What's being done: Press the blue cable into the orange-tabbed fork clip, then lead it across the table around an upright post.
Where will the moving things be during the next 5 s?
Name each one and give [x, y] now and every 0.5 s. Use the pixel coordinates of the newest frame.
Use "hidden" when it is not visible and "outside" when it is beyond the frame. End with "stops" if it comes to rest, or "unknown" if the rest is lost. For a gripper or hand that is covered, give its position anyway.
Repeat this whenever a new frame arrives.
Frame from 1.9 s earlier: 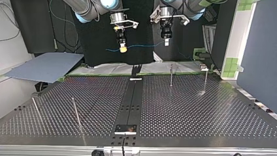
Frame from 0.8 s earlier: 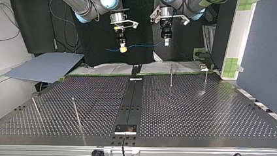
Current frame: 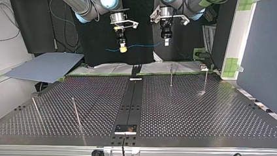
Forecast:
robot's right gripper: [124, 50] [124, 50] [124, 50] [124, 50] [124, 50] [124, 50] [124, 50] [124, 50] [124, 50] [132, 44] [131, 47]

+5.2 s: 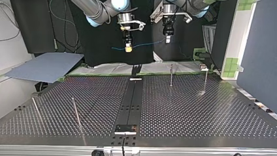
blue cable: [153, 44] [156, 46] [159, 52] [160, 55] [160, 56] [159, 58] [158, 60] [158, 61] [158, 62] stops
robot's left gripper: [168, 42] [175, 44] [178, 49] [183, 54] [186, 58] [182, 61] [182, 63] [184, 63] [184, 65] [183, 66] [184, 70]
robot's right gripper: [129, 49] [132, 58] [138, 60] [137, 60] [137, 60] [132, 58] [133, 63] [131, 64] [129, 64] stops

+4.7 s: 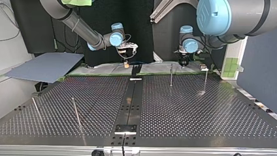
blue cable: [158, 64] [158, 65] [158, 65] [157, 65] [156, 66] [154, 70] [154, 72] [154, 72] [155, 72] stops
robot's left gripper: [184, 69] [185, 70] [184, 70] [185, 76] [186, 77] [185, 79] [182, 78] [181, 73] [179, 64] [178, 62] [174, 63]
robot's right gripper: [127, 65] [129, 65] [128, 67] [126, 70] [123, 73] [120, 74] stops

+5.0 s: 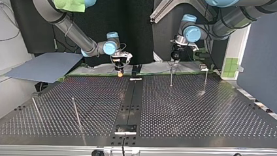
robot's left gripper: [174, 63] [174, 63] [173, 62] [174, 61] [174, 61] [173, 60] [169, 62] [165, 66] [162, 69] [160, 70] [159, 71]

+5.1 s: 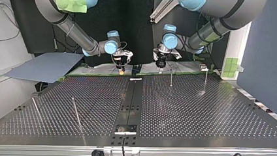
blue cable: [156, 72] [156, 73] [157, 74] [157, 74] [156, 74] [156, 74] [154, 75] [151, 78] [148, 84] [144, 90] [138, 95]
robot's left gripper: [159, 71] [162, 72] [162, 75] [164, 75] [163, 75] [163, 75] [161, 76] [155, 80] [154, 86] [151, 90] [149, 97]
robot's right gripper: [122, 71] [122, 71] [122, 71] [122, 71] [122, 71] [122, 71] [120, 73] [119, 78] [116, 83] [113, 91] [107, 99]

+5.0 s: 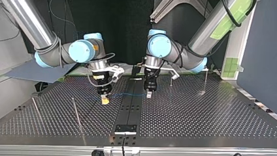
blue cable: [138, 95] [128, 100] [118, 107] [108, 112] [99, 116] [89, 117] [82, 115] [78, 113] [74, 111] [74, 109] [77, 109]
robot's left gripper: [149, 97] [147, 103] [140, 112] [132, 118] [121, 122] [112, 123] [103, 120] [99, 114] [97, 108] [95, 110] [98, 107]
robot's right gripper: [107, 99] [95, 108] [76, 113] [66, 114] [58, 115] [48, 116] [44, 115] [39, 115] [38, 115] [38, 110] [46, 104]

